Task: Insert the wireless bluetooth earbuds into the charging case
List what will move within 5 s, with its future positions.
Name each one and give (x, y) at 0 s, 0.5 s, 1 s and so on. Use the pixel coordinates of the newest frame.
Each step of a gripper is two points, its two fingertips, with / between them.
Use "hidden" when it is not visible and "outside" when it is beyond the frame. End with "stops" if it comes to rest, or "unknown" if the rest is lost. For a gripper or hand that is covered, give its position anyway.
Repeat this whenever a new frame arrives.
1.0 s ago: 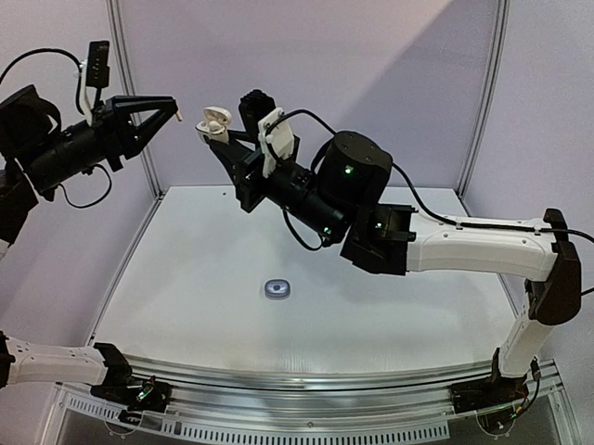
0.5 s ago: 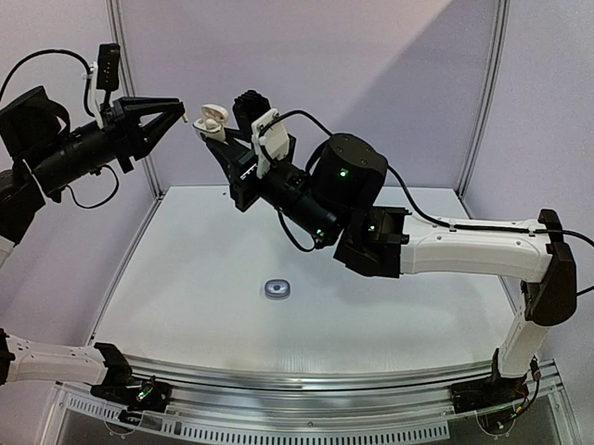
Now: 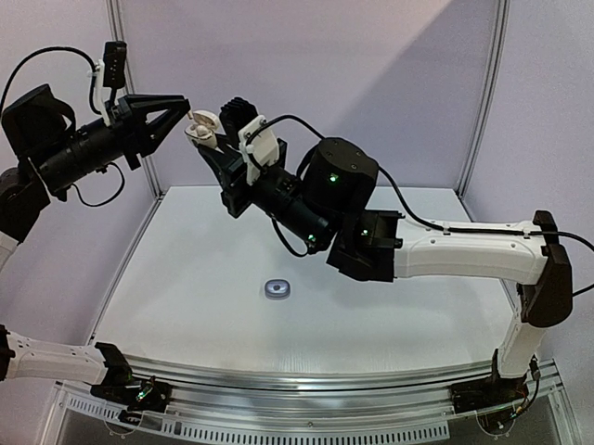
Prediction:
white earbud charging case: (202, 130) (203, 128) (204, 127) (206, 129) (208, 129) (212, 127) (212, 128) (213, 131) (213, 135) (203, 146) (189, 152)
white earbud: (189, 112) (191, 115) (194, 119) (196, 123) (199, 124) (203, 125) (205, 126) (205, 129) (204, 133) (194, 145) hidden
robot's left gripper: (183, 100)/(187, 103) (185, 104)/(190, 108) (187, 107)/(192, 111) (190, 112)/(195, 117) (194, 114)/(199, 119) (198, 117)/(204, 122) (199, 117)/(205, 122) (196, 114)/(206, 121) (193, 112)/(203, 121) (180, 106)/(192, 117) (210, 129)/(216, 138)
robot's right gripper: (201, 148)/(211, 140) (202, 145)/(211, 137) (202, 146)/(211, 137) (202, 148)/(212, 140) (204, 148)/(214, 140) (206, 144)/(216, 137) (207, 145)/(217, 138) (207, 143)/(217, 137) (208, 145)/(218, 139) (207, 169)/(215, 161) (188, 168)/(194, 156)

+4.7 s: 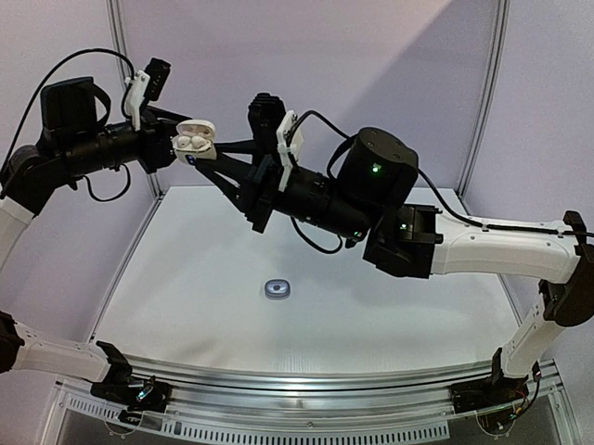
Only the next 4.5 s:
white earbud charging case: (194, 143) (184, 159) (195, 165) (255, 175) (307, 220) (307, 269) (308, 290) stops
robot's left gripper: (191, 122)/(201, 130) (212, 128)/(215, 138) (202, 124)/(204, 136) (165, 107)/(195, 129) (171, 145)/(202, 164) (169, 147)/(199, 166) (169, 147)/(199, 166) (167, 159)/(199, 178) (141, 228)/(175, 230) (122, 246)/(153, 246)
robot's right gripper: (200, 162)/(207, 151) (186, 179)/(192, 168) (185, 180)/(191, 170) (277, 163)/(283, 162) (310, 245)/(316, 248) (309, 286)/(314, 289) (309, 286)/(320, 293) (311, 269)/(340, 285) (394, 204)/(426, 221) (466, 234)/(495, 251)

